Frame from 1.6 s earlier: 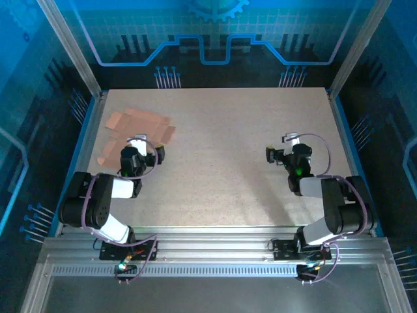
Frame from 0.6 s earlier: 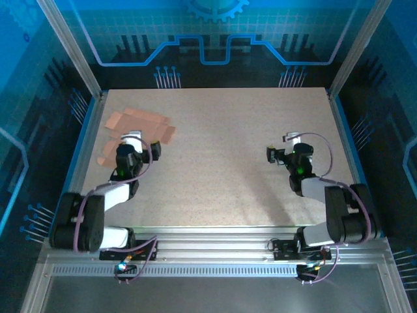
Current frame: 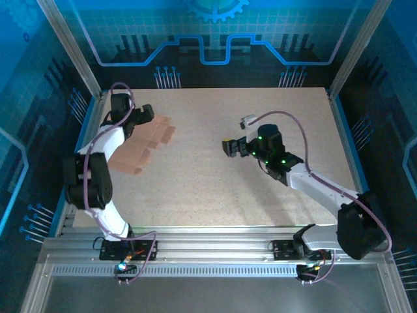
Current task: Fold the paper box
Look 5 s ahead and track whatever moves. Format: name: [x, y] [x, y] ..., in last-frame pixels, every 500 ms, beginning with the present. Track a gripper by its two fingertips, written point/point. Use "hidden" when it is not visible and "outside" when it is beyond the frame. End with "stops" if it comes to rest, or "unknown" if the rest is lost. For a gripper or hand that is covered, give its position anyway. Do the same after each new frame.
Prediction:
pink cardboard box blank: [135, 138] [153, 140] [171, 143] [186, 145] [186, 145] [193, 150] [203, 159] stops
robot's left gripper: [127, 116]/[147, 111] [144, 130]/[161, 119] [169, 136]/[185, 127] [187, 143]/[205, 137] [157, 179]/[173, 170] [153, 172]/[166, 162] [154, 170]/[169, 161] [160, 140]/[177, 129] [174, 164]/[185, 157] [177, 154]/[188, 148] [177, 149]/[190, 145]
robot's right gripper: [226, 140]/[246, 131] [218, 147]/[238, 139] [234, 147]/[254, 143] [230, 139]/[247, 140] [199, 126]/[206, 126] [209, 138]/[216, 139] [220, 162]/[229, 163] [208, 127]/[222, 124] [210, 126]/[220, 126] [224, 135]/[230, 135] [223, 141]/[226, 141]

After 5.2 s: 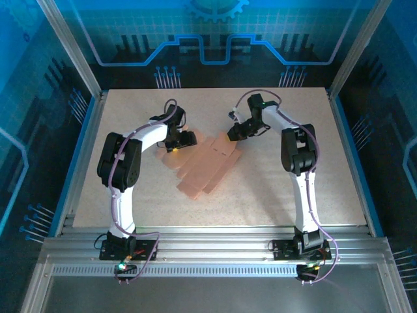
pink cardboard box blank: [203, 160] [209, 161] [214, 162] stops
robot's left gripper: [177, 149]/[192, 145] [186, 134]/[203, 131] [200, 153]/[209, 152] [201, 158]/[209, 156] [200, 162]/[208, 159] [201, 163]/[209, 160] stops
robot's right gripper: [227, 140]/[227, 140] [244, 147]/[244, 147] [251, 154]/[262, 158] [233, 181]/[241, 188] [230, 180]/[232, 182] [224, 171]/[229, 175] [221, 173]/[228, 177] [219, 171]/[227, 174] [218, 172]/[226, 174] stops

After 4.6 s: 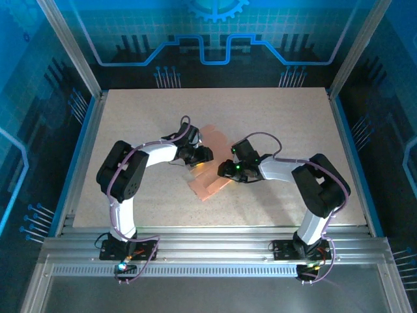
robot's left gripper: [203, 163]/[211, 161] [203, 163]/[211, 160] [204, 163]/[212, 160] [203, 157]/[214, 154] [171, 172]/[187, 163] [170, 174]/[185, 163] [171, 175]/[182, 165] [170, 175]/[182, 164] [170, 174]/[183, 163] stops
robot's right gripper: [220, 174]/[228, 177] [219, 173]/[229, 173] [234, 164]/[245, 167] [240, 173]/[248, 179] [243, 161]/[255, 166] [248, 164]/[255, 169] [236, 175]/[240, 178] [234, 176]/[234, 177] [235, 175]/[241, 179] [238, 177]/[238, 177] [244, 175]/[244, 175]

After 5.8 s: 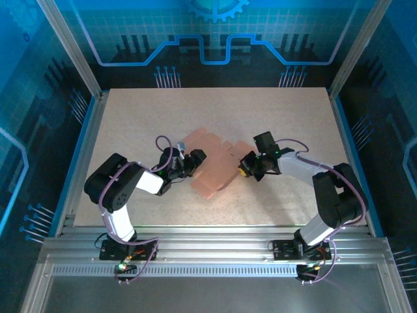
pink cardboard box blank: [211, 160] [212, 158] [216, 155] [218, 156] [219, 162] [223, 164] [227, 164] stops
robot's left gripper: [200, 163]/[206, 155] [202, 164]/[205, 161] [204, 165]/[208, 164] [209, 168]/[213, 170] [210, 174]/[213, 177] [212, 176]/[216, 179] [214, 176]/[217, 178] stops
robot's right gripper: [240, 170]/[240, 170] [240, 171]/[241, 171] [240, 167]/[240, 167] [240, 168]/[240, 168] [237, 165]/[238, 166] [231, 162]/[244, 167] [255, 164]/[267, 172] [256, 175]/[257, 176] [245, 169]/[250, 172] [243, 169]/[248, 171] [258, 150]/[268, 155]

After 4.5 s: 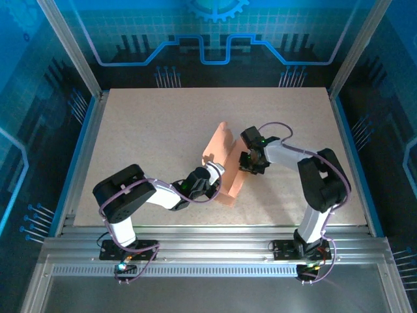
robot's right gripper: [243, 169]/[247, 171] [258, 150]/[268, 155] [259, 156]/[263, 157] [255, 155]/[256, 155] [247, 158]/[247, 158] [245, 163]/[246, 162] [246, 166]/[249, 160] [244, 169]/[244, 168] [243, 174]/[243, 171] [250, 154]/[255, 145] [243, 148]/[246, 139]

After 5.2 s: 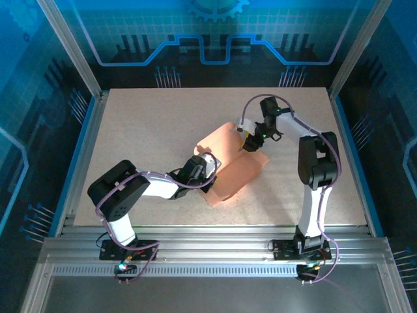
robot's right gripper: [243, 147]/[245, 139] [243, 151]/[244, 143] [247, 153]/[248, 145] [250, 157]/[250, 154] [251, 158]/[251, 157] [246, 159]/[247, 159] [240, 157]/[240, 157] [249, 157]/[253, 154] [234, 166]/[238, 162] [245, 156]/[255, 152] [270, 166]/[276, 169]

